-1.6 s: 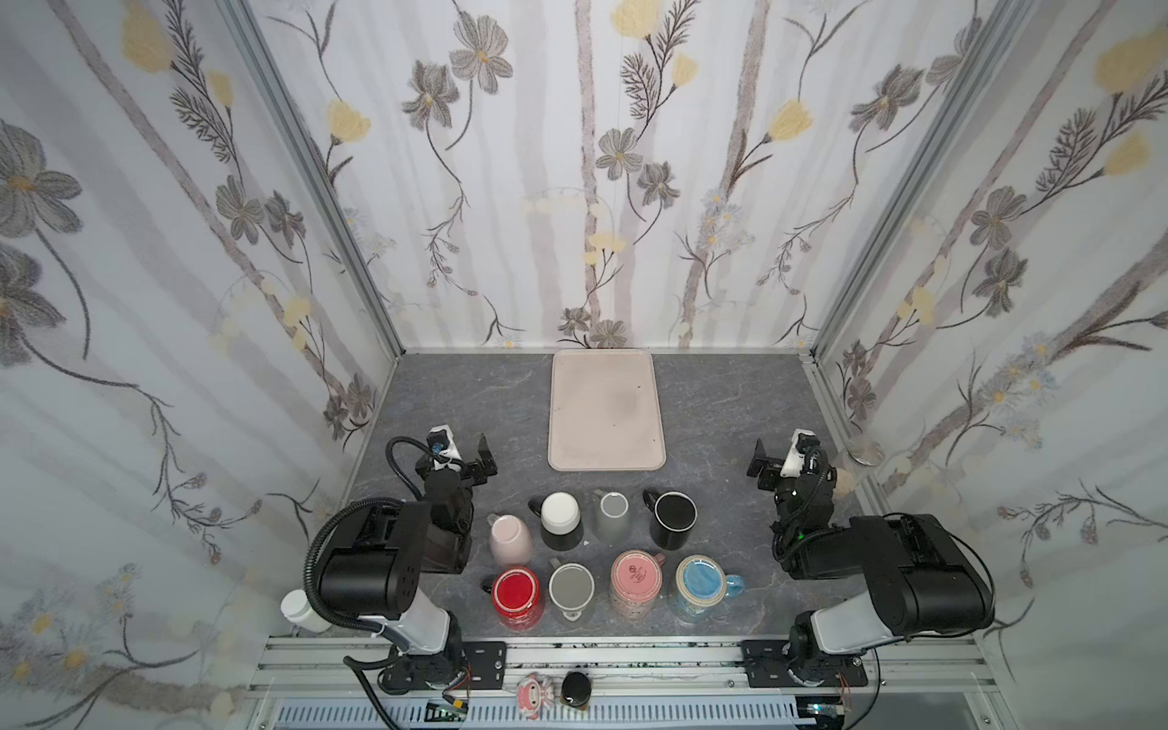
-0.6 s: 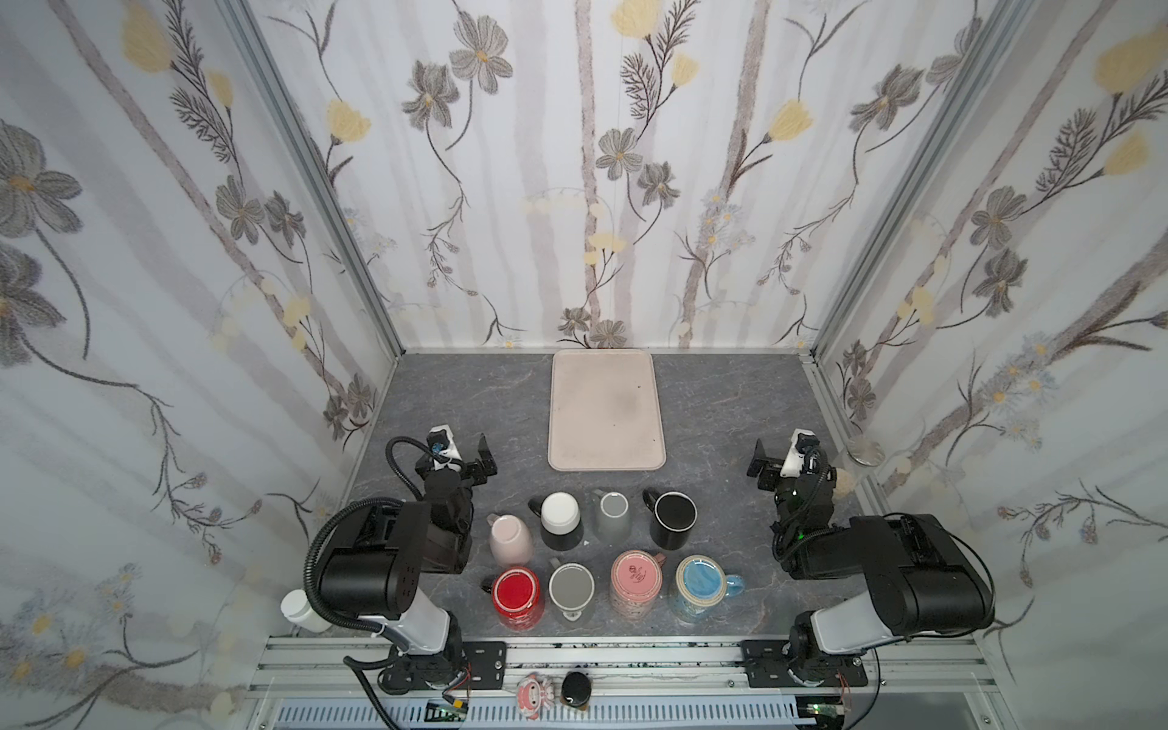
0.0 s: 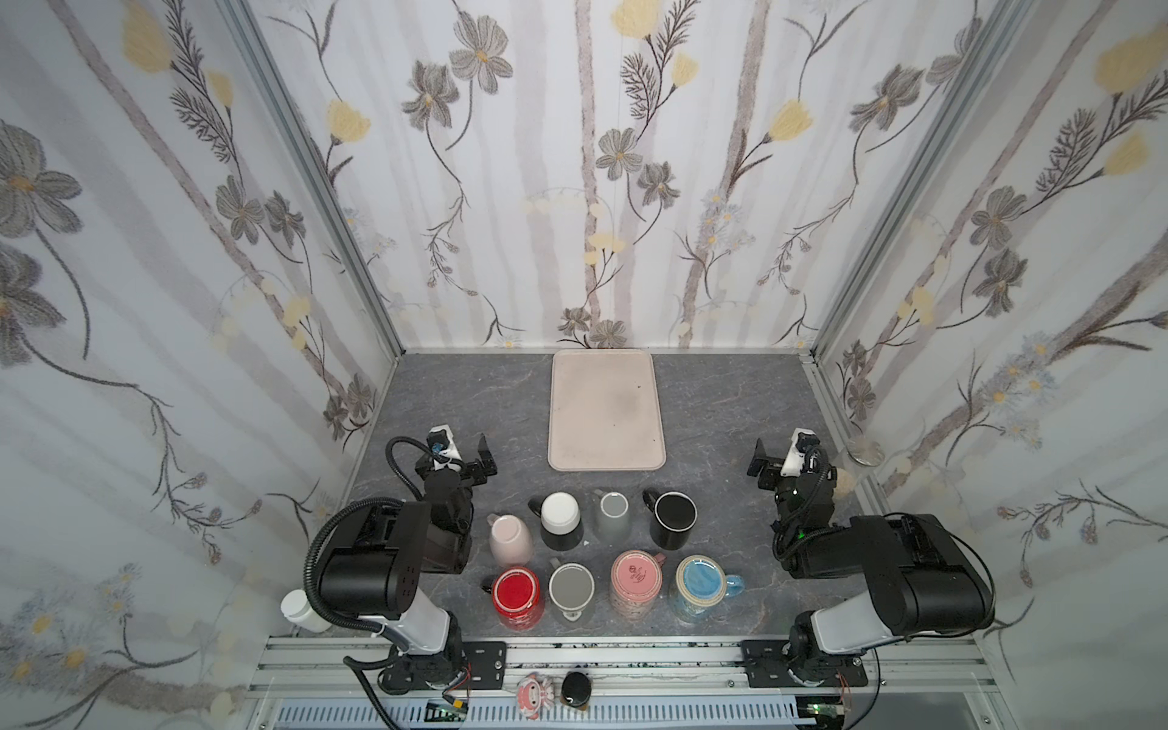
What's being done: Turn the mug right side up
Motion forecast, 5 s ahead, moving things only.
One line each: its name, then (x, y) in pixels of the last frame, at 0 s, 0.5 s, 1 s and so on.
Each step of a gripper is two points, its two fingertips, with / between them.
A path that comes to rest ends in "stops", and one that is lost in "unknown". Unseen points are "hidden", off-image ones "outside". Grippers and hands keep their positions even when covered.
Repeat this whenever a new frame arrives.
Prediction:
black mug: (672, 518) (672, 518) (672, 518) (672, 518) (672, 518) (672, 518) (673, 515) (680, 504) (686, 493) stops
robot's left gripper: (434, 445)/(480, 436) (420, 429)/(468, 416) (370, 455)/(387, 417) (425, 421)/(439, 394) (513, 417)/(540, 404) (523, 419)/(552, 408) (530, 419)/(560, 409) (543, 418)/(574, 412) (607, 440)/(643, 448) (658, 480)/(679, 494) (660, 495)/(678, 510)
robot's right gripper: (759, 440)/(806, 447) (772, 415)/(819, 427) (782, 418)/(815, 447) (724, 452)/(764, 466) (688, 504)/(731, 505) (662, 520)/(705, 511) (663, 524)/(709, 513) (706, 512)/(755, 512) (710, 488)/(759, 494) (726, 477)/(773, 489) (733, 477)/(778, 492)

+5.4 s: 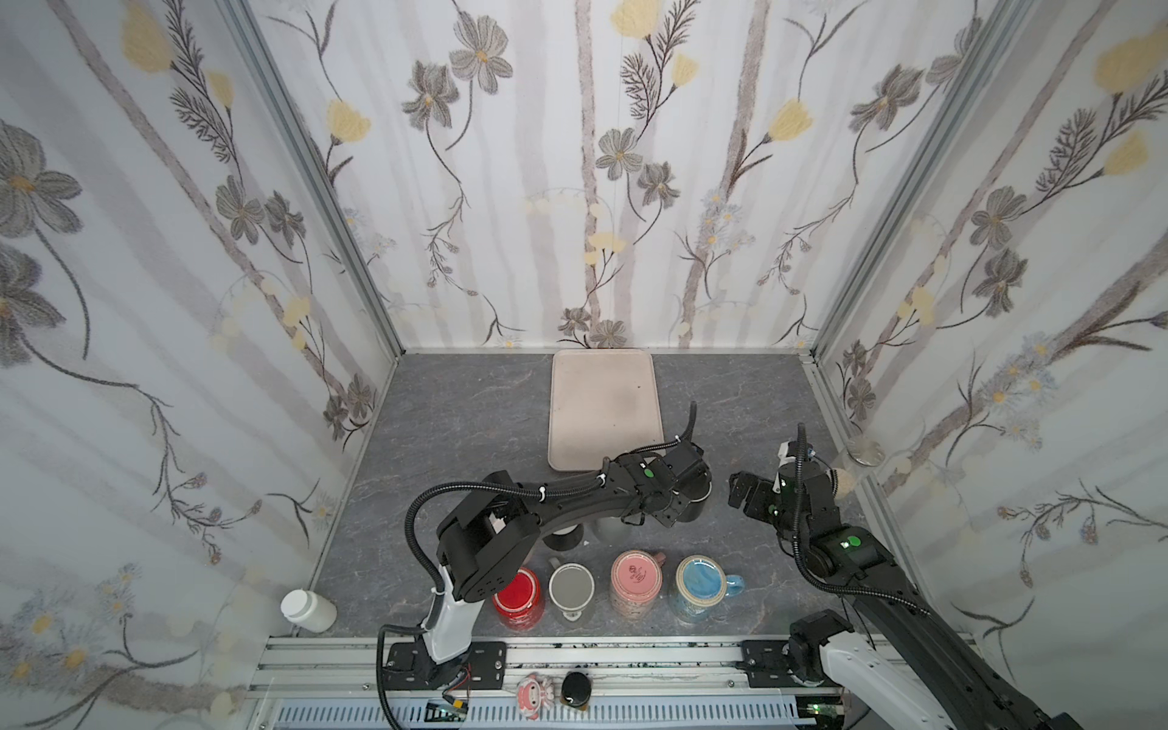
black mug: (690, 493) (690, 485) (683, 469) (638, 404) (622, 385) (624, 389) (620, 389) (619, 351) (637, 355) stops
robot's left gripper: (659, 494)/(674, 507) (665, 497)/(671, 503) (665, 486)/(670, 490) (622, 426)/(627, 427) (605, 412)/(608, 414) (605, 415)/(608, 418) (600, 415)/(603, 418) (535, 393)/(569, 399) (512, 409)/(549, 410) stops
robot's right gripper: (733, 477)/(777, 492) (731, 478)/(775, 493) (730, 471)/(772, 483) (697, 450)/(724, 448) (640, 445)/(646, 428) (626, 434)/(625, 418) (616, 422)/(616, 421) (618, 369)/(621, 369) (644, 370)/(649, 369) stops

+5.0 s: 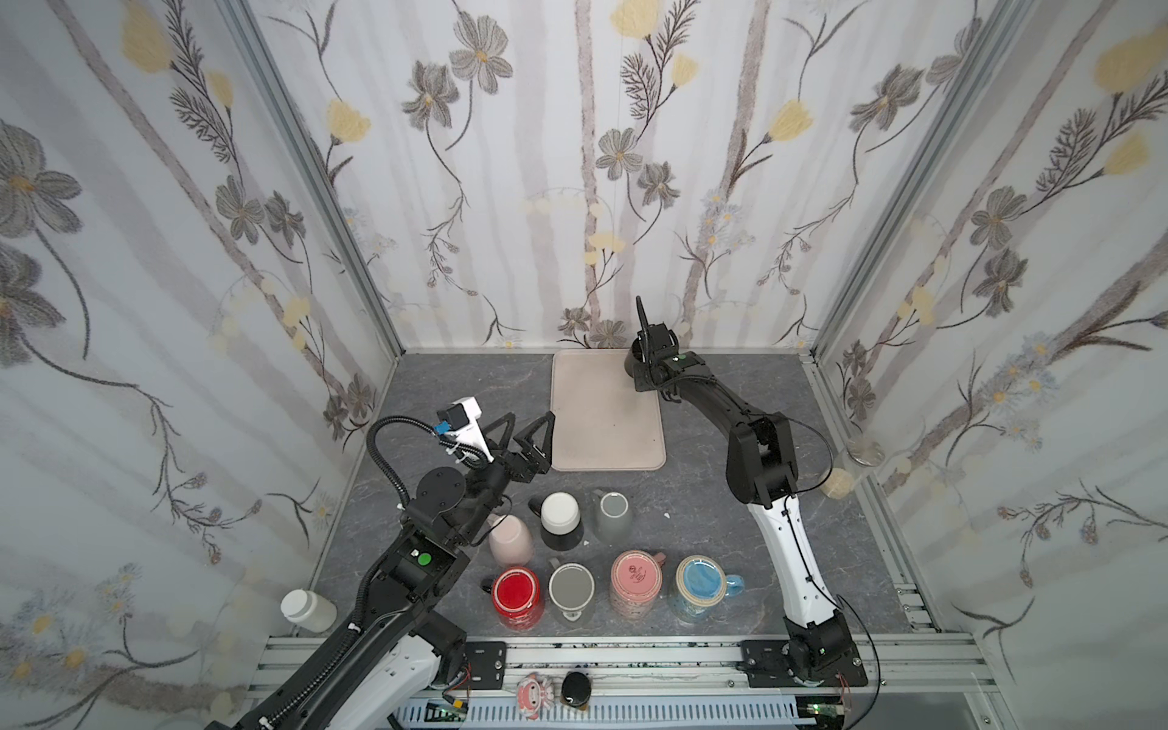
small gray mug: (611, 515) (611, 515) (611, 515) (612, 514) (614, 514) (615, 513) (626, 506) (640, 496) (647, 490) stops
robot's left gripper: (515, 416)/(552, 415) (515, 416)/(552, 415) (517, 416)/(555, 415) (529, 431)/(564, 429) (527, 432)/(561, 432) (520, 437)/(555, 436) (524, 440)/(560, 439) (579, 448)/(612, 449) (599, 451)/(634, 456) (604, 461)/(639, 467) (623, 463)/(656, 472)
robot's right gripper: (648, 374)/(653, 373) (636, 369)/(655, 367) (633, 378)/(661, 374) (653, 462)/(685, 455) (614, 513)/(654, 493) (605, 512)/(646, 490) (650, 502)/(695, 490) (668, 485)/(712, 482) (649, 501)/(688, 491) (669, 487)/(713, 483) (679, 480)/(722, 479)

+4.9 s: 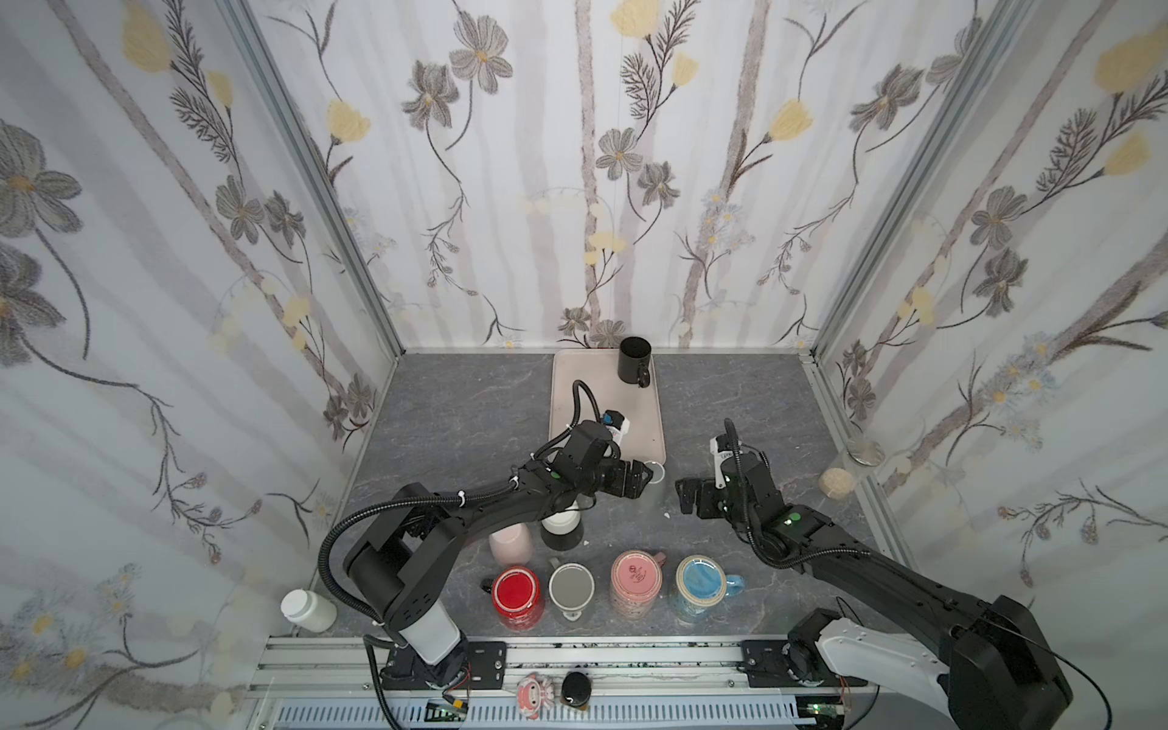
small gray mug: (650, 484) (651, 485) (653, 488) (655, 491) (660, 491) (666, 491) (668, 490) (668, 488) (671, 481) (662, 451) (638, 409)
robot's left gripper: (620, 466)/(653, 475) (631, 473)/(656, 479) (639, 488)/(662, 496) (624, 490)/(645, 501) (641, 500)/(652, 507) (643, 499)/(658, 510) (642, 500)/(653, 510) (647, 503)/(652, 507) (648, 501)/(652, 504) (647, 458)/(651, 460) (622, 410)/(626, 412)
robot's right gripper: (678, 484)/(720, 482) (689, 470)/(732, 471) (697, 466)/(740, 469) (698, 466)/(741, 469) (700, 463)/(743, 467) (701, 464)/(743, 468) (700, 464)/(742, 468) (698, 464)/(739, 468) (700, 460)/(741, 465) (711, 443)/(750, 446) (681, 431)/(705, 423)

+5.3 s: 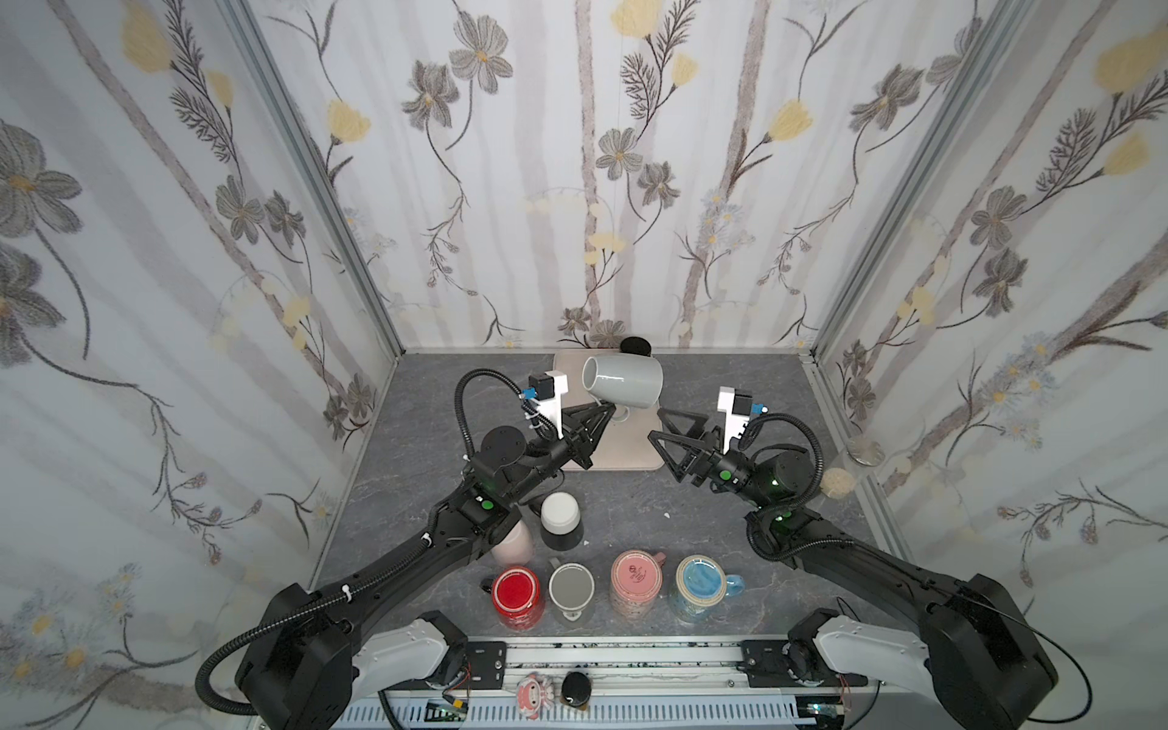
small gray mug: (622, 381) (620, 379) (621, 374) (635, 353) (649, 351) (643, 381) stops
robot's left gripper: (609, 403)/(612, 405) (605, 399)/(608, 401) (606, 402)/(609, 404) (576, 395)/(607, 406) (544, 415)/(579, 419) (531, 424)/(566, 427) stops
robot's right gripper: (651, 434)/(658, 413) (633, 422)/(630, 405) (619, 414)/(617, 410) (648, 390)/(648, 389) (658, 384)/(661, 384) (649, 402)/(652, 401) (653, 394)/(656, 393) (653, 391)/(656, 389) (652, 394)/(655, 393) (645, 389)/(667, 381) (626, 424)/(661, 410)

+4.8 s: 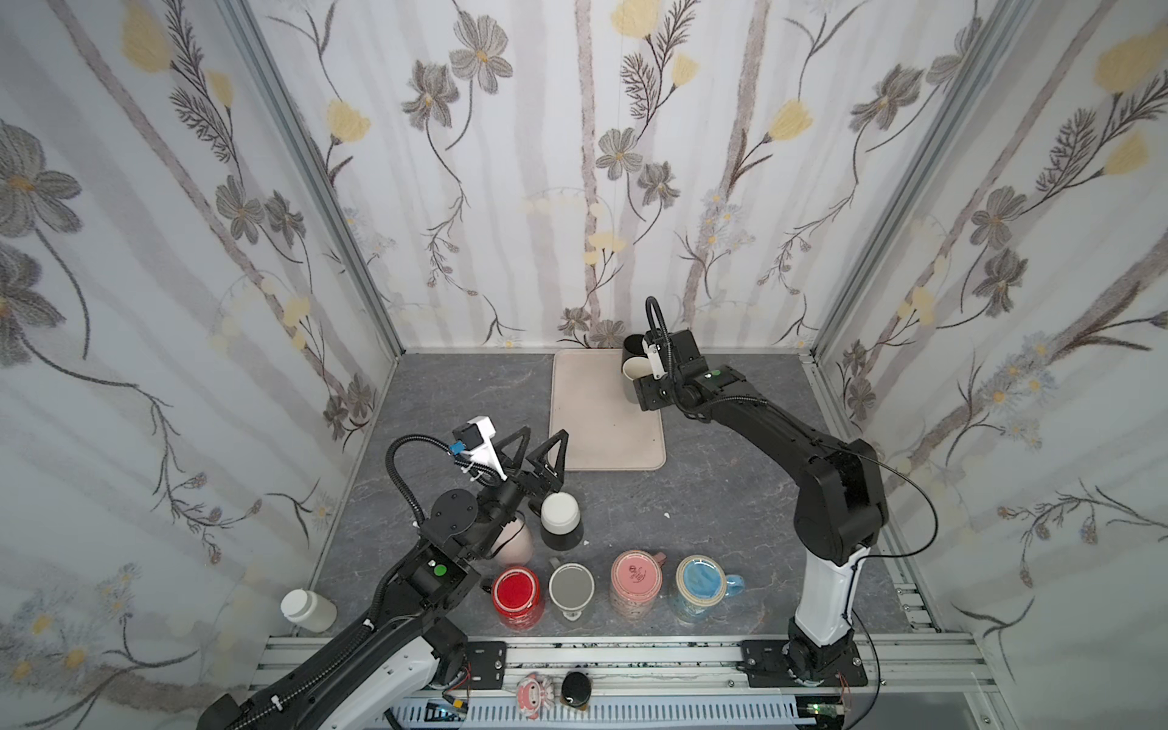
pink patterned mug: (635, 582) (635, 582) (635, 582) (634, 576) (626, 545) (620, 521) stops
blue mug: (703, 586) (703, 586) (703, 586) (703, 586) (703, 586) (703, 586) (703, 586) (702, 586) (691, 583) (658, 564) (647, 562)
robot's right gripper: (638, 391)/(669, 381) (624, 480)/(664, 456) (631, 569)/(667, 532) (628, 604)/(660, 561) (627, 563)/(658, 536) (605, 537)/(643, 512) (648, 544)/(691, 520) (674, 591)/(716, 563) (676, 594)/(713, 569) (626, 567)/(669, 546) (651, 559)/(687, 542)

